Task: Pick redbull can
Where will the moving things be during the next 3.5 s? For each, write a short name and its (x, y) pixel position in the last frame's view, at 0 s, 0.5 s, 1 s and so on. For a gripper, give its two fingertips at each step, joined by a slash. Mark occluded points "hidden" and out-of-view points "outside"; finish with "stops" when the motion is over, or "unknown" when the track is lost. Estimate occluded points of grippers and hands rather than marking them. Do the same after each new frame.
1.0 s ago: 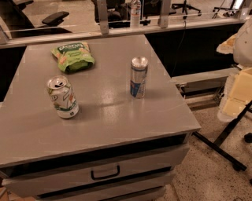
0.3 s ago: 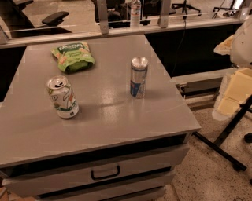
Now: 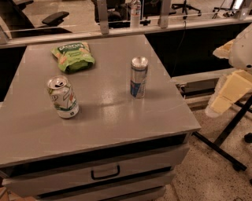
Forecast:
silver and blue Red Bull can: (139, 77) (139, 77) (139, 77) (139, 77) (139, 77) (138, 77) (139, 67) (140, 58)
white robot gripper with yellow fingers: (214, 53)/(209, 113) (207, 56)/(199, 107) (189, 58)/(182, 104) (171, 58)/(163, 101) (155, 52)/(146, 94) (134, 57)/(129, 82) (130, 51)/(127, 68) (131, 42)/(129, 56)

